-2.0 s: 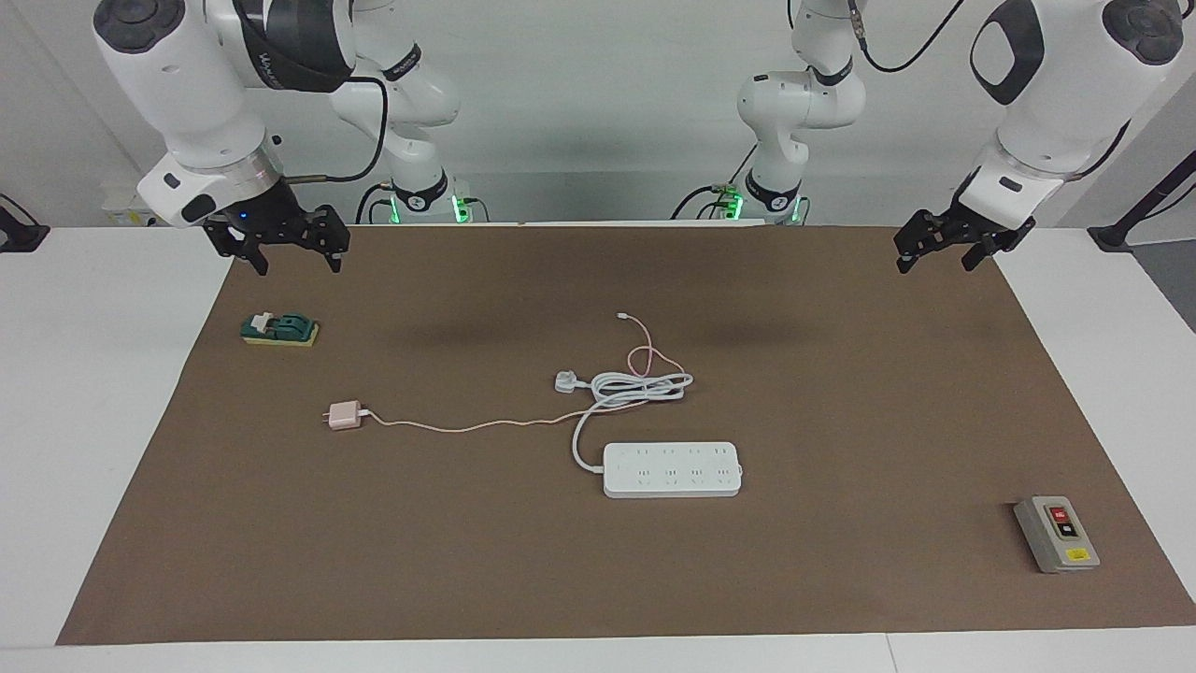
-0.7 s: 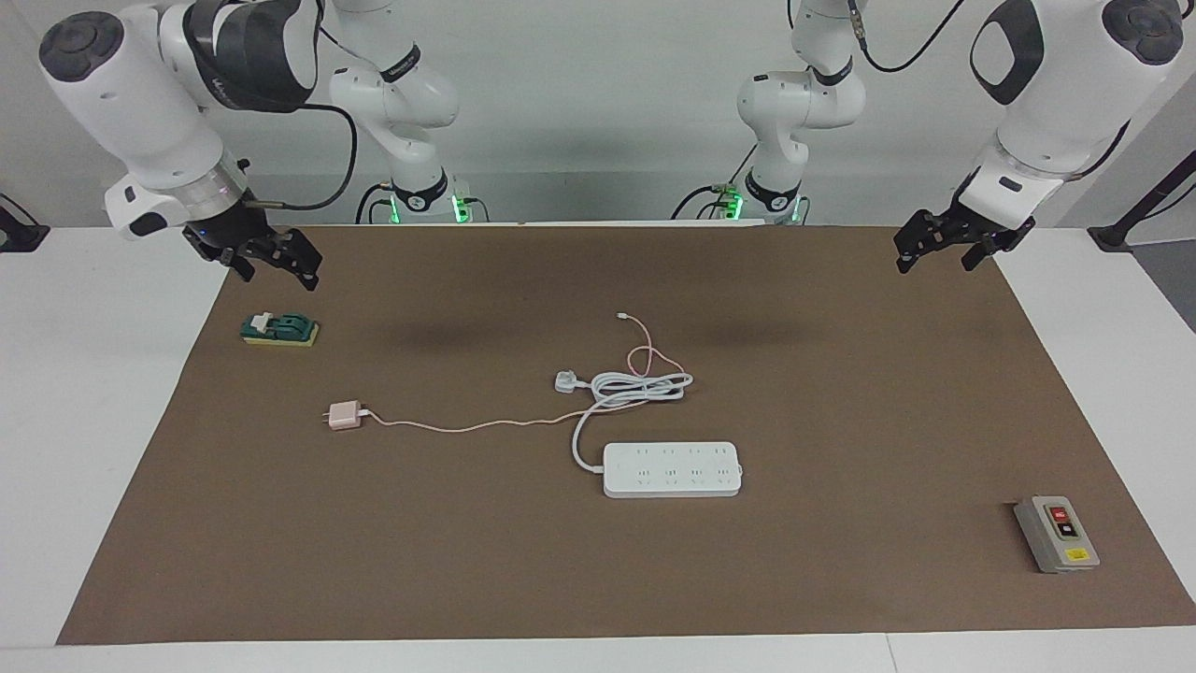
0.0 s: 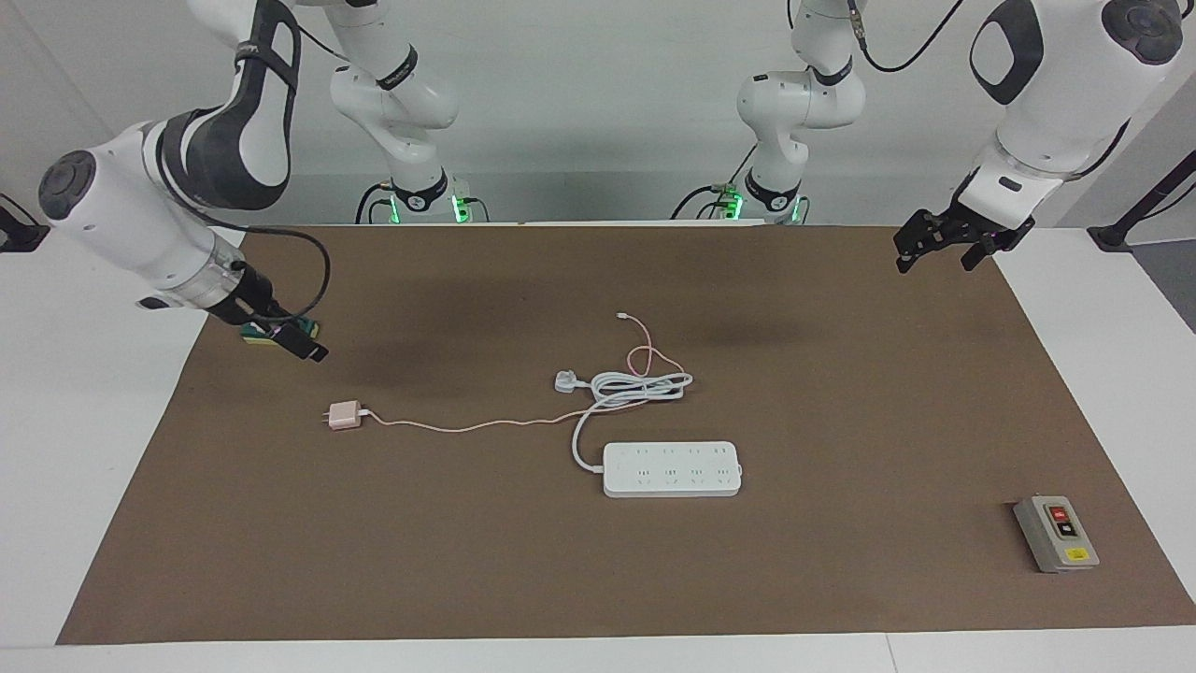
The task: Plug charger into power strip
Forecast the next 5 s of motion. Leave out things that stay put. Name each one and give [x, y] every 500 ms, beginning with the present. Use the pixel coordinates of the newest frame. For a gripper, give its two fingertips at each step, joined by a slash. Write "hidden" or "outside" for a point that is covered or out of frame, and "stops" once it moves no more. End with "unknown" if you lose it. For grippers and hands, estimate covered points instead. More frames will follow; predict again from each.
pink charger with cable: [344, 415] [344, 415] [344, 415] [344, 415] [345, 414] [353, 408] [394, 394] [552, 350] [649, 323] [667, 322] [671, 324]
robot's left gripper: [905, 267]/[965, 263] [905, 267]/[965, 263] [905, 267]/[965, 263] [905, 267]/[965, 263] [905, 267]/[965, 263] [905, 267]/[965, 263] [905, 267]/[965, 263] [905, 267]/[965, 263] [905, 267]/[965, 263] [903, 263]/[962, 260] [885, 267]/[926, 274]
robot's right gripper: [308, 348]/[321, 385] [329, 381]/[335, 422] [333, 390]/[336, 431] [334, 395]/[338, 437] [341, 408]/[342, 430] [348, 405]/[351, 426] [420, 378]/[425, 404] [545, 341]/[550, 368] [638, 317]/[643, 343] [655, 314]/[661, 338] [659, 318]/[665, 342]

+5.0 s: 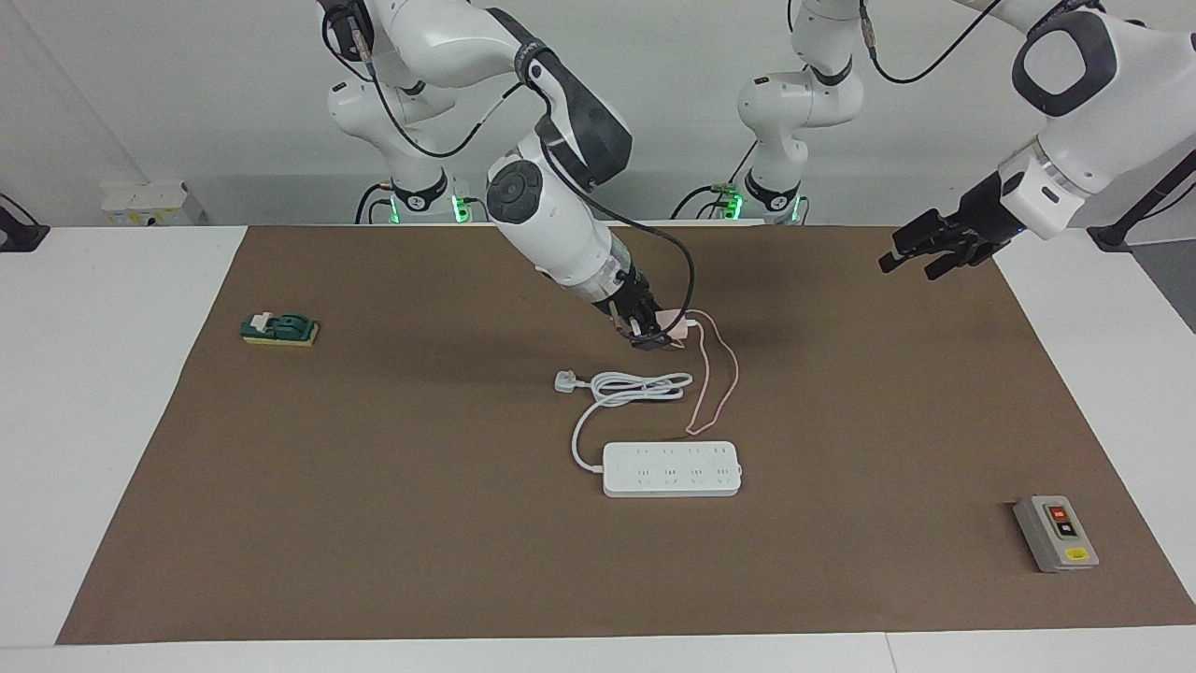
pink charger with cable: [671, 323] [669, 329] [667, 329] [667, 329] [667, 331] [667, 331] [667, 333] [667, 336] [697, 347] [771, 356] [847, 365]
robot's left gripper: [889, 265]/[933, 271] [822, 312]/[842, 333] [741, 322]/[747, 354] [704, 314]/[702, 348] [685, 307]/[679, 340] [669, 306]/[663, 336] [664, 317]/[661, 332] [661, 325]/[660, 335] [684, 332]/[683, 342] [777, 345]/[781, 357] [871, 365]/[882, 374]
robot's right gripper: [659, 318]/[665, 342] [655, 321]/[661, 345] [655, 321]/[660, 346] [654, 322]/[660, 346] [653, 323]/[659, 347] [653, 323]/[658, 347] [652, 323]/[658, 348] [651, 326]/[657, 350] [641, 313]/[651, 362] [593, 329]/[601, 378] [483, 341]/[508, 382]

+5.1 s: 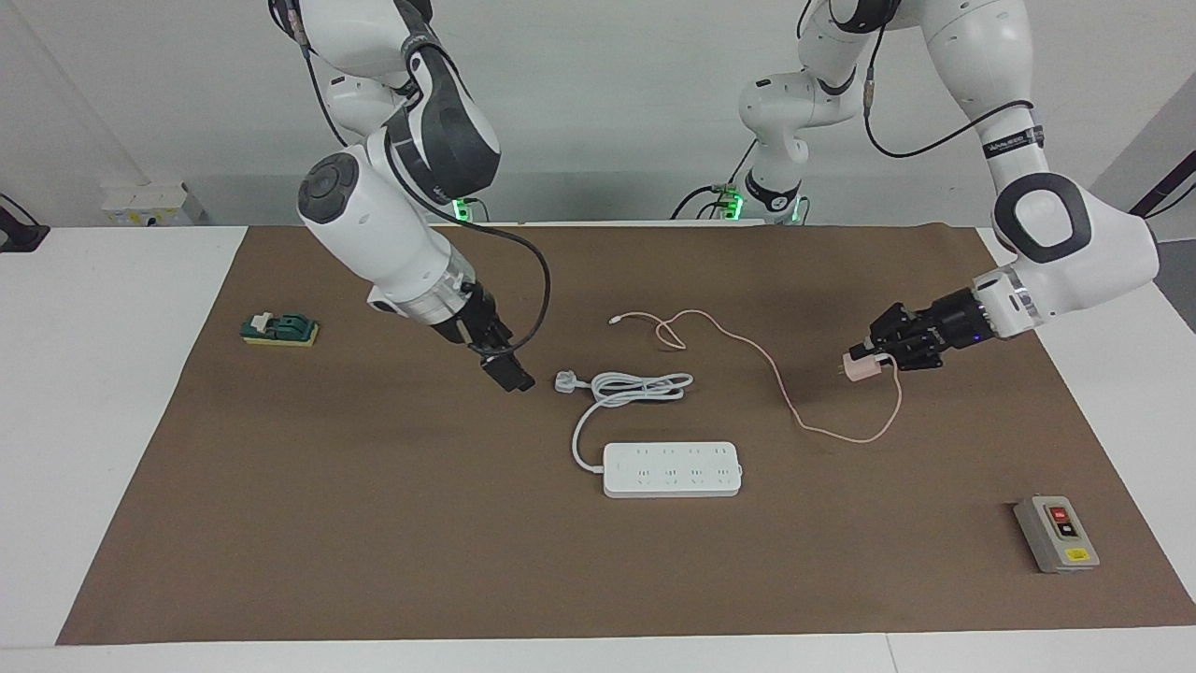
pink charger with cable: [861, 366] [862, 441] [797, 451] [742, 456] [735, 449] [730, 445] [726, 441] stops
robot's left gripper: [885, 378]/[896, 388] [848, 440]/[863, 455] [760, 432]/[769, 450] [744, 451]/[750, 468] [741, 444]/[746, 461] [734, 439]/[738, 455] stops
robot's right gripper: [462, 342]/[490, 380] [370, 356]/[426, 366] [292, 322]/[361, 315] [286, 259]/[353, 252] [281, 260]/[348, 255] [274, 259]/[342, 255] [283, 260]/[349, 254] stops

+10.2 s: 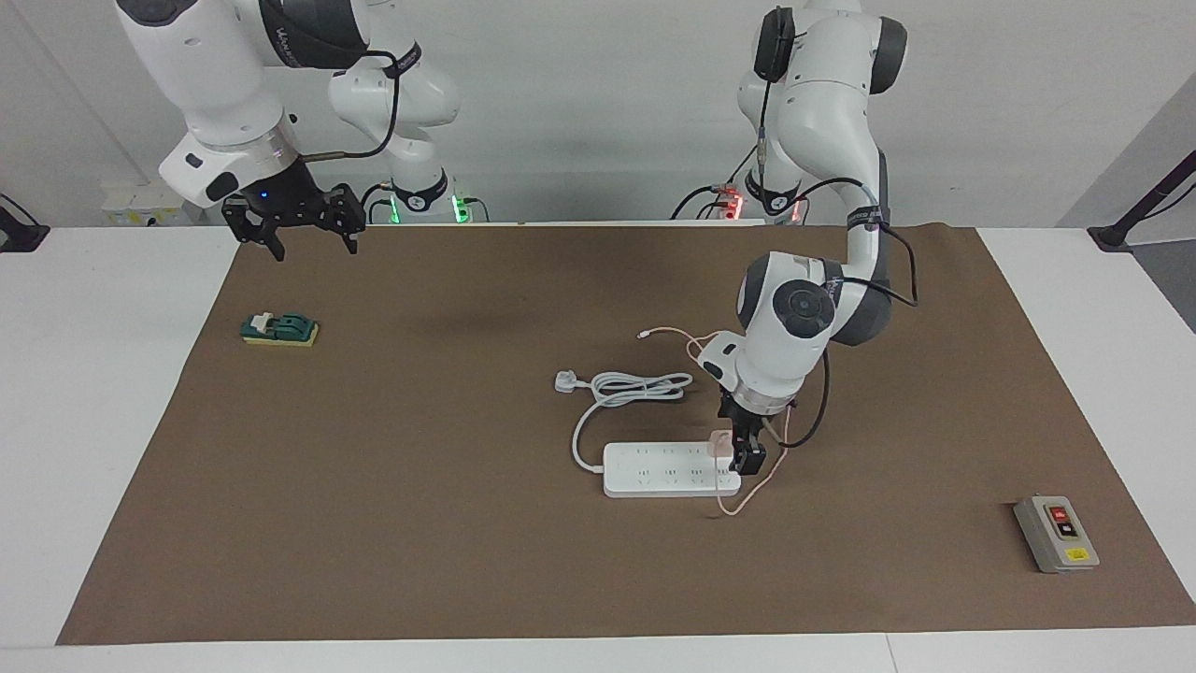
robot's left gripper: [724, 418]/[736, 467] [723, 418]/[736, 467] [723, 418]/[736, 467] [720, 418]/[740, 466] [722, 418]/[744, 466] [722, 418]/[744, 466] [730, 418]/[757, 465] [807, 382]/[857, 424] [807, 382]/[857, 424] [864, 296]/[924, 332] [830, 293]/[882, 330]

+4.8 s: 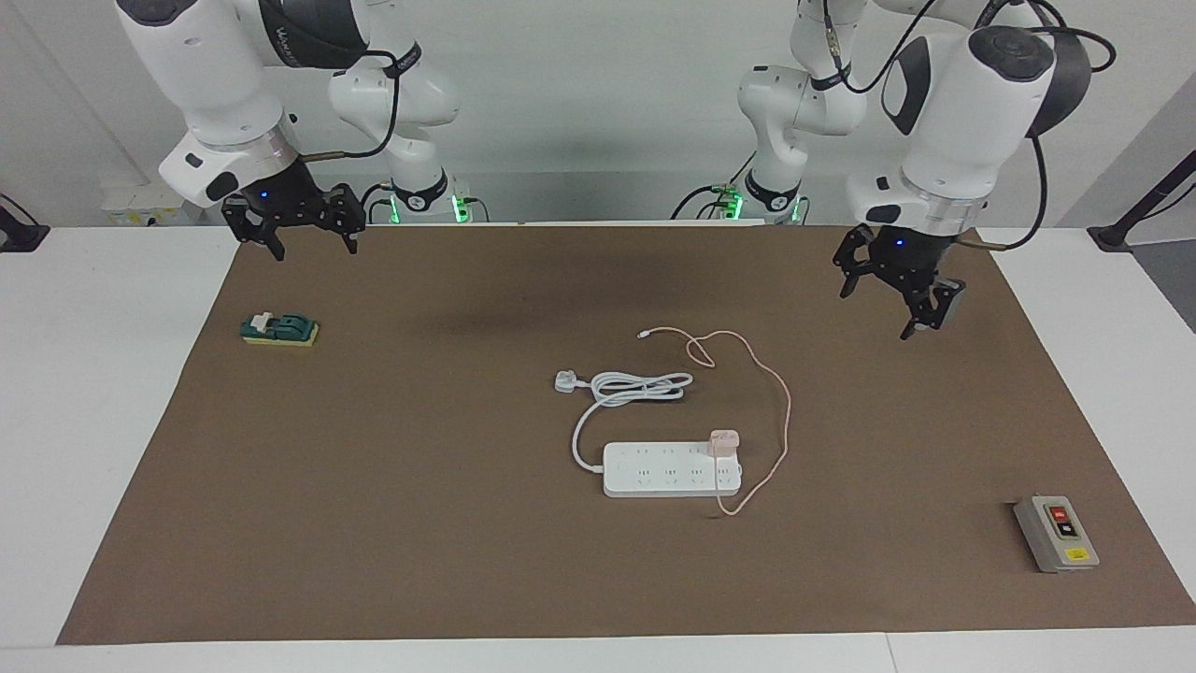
robot's left gripper: [853, 295]/[910, 332] [828, 289]/[879, 325] [828, 289]/[879, 325] [828, 289]/[879, 325] [828, 289]/[879, 325] [828, 289]/[879, 326] [828, 289]/[879, 326] [828, 289]/[879, 326] [828, 289]/[879, 326] [828, 289]/[879, 326] [836, 292]/[889, 328]

